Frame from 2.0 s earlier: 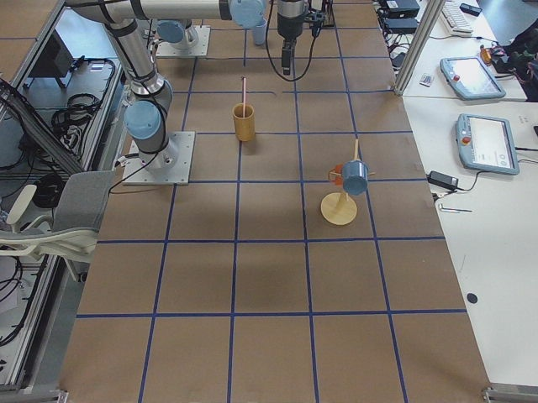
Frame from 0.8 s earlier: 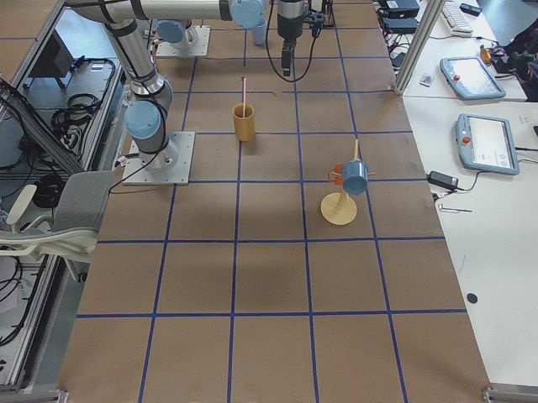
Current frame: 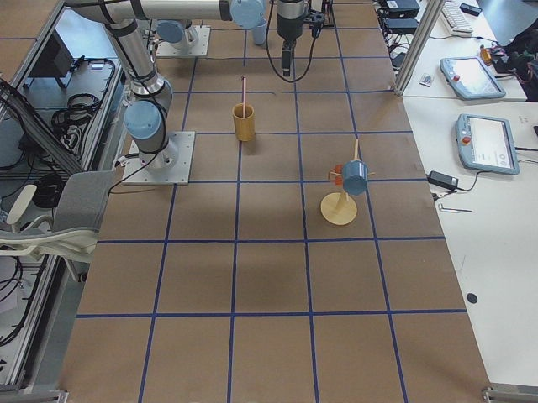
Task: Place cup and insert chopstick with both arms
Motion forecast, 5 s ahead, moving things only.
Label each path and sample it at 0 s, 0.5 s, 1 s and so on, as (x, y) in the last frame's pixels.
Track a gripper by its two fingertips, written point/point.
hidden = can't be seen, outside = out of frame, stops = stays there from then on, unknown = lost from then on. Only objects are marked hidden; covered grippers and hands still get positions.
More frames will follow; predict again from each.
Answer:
pink chopstick: (244, 104) (244, 104) (244, 104) (244, 104) (244, 104) (244, 104) (244, 104) (244, 104) (244, 104) (245, 102) (249, 93)
robot's left gripper: outside outside outside outside outside (262, 8)/(262, 16) (258, 13)/(259, 21) (257, 21)/(257, 22) (259, 24)/(259, 25) (262, 39)/(262, 40) (258, 59)/(258, 60)
robot's right gripper: (291, 59)/(287, 75) (291, 60)/(287, 76) (290, 62)/(286, 77) (286, 72)/(276, 86) (271, 86)/(255, 96) (259, 90)/(242, 97) (256, 87)/(239, 92) (250, 87)/(237, 89) (244, 87)/(239, 88) (243, 84)/(242, 84) (246, 73)/(245, 73)

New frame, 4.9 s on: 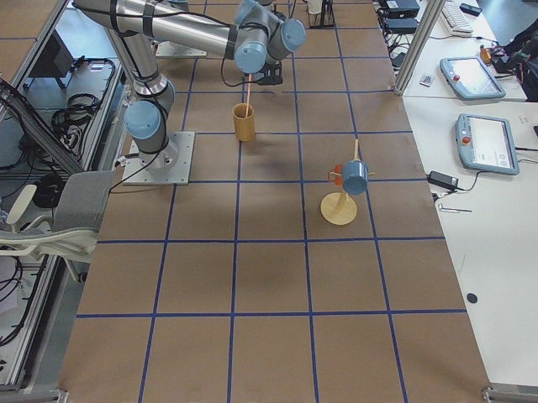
pink chopstick: (249, 94) (251, 89) (254, 83) (256, 75) (260, 65) (263, 55) (267, 44) (266, 52) (264, 58) (264, 63) (264, 65)
robot's left gripper: (259, 58)/(259, 58) (256, 65)/(256, 66) (255, 67)/(255, 68) (267, 45)/(268, 53) (283, 5)/(282, 14) outside stops
robot's right gripper: (246, 74)/(245, 74) (249, 65)/(248, 65) (252, 56)/(251, 56) (253, 52)/(252, 52) (260, 40)/(258, 41) (262, 22)/(261, 22) (267, 14)/(265, 14) (266, 19)/(265, 19) (264, 21)/(263, 21) (261, 26)/(259, 26) (268, 27)/(253, 27)

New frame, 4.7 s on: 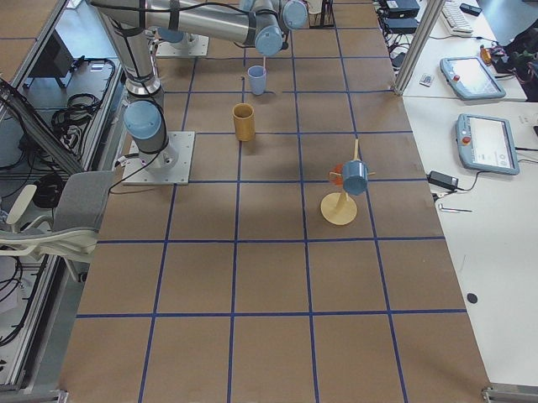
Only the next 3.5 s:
robot's right gripper: (262, 26)/(258, 26) (273, 28)/(254, 30) (288, 38)/(270, 47) (292, 49)/(281, 63) (290, 52)/(289, 69) stops

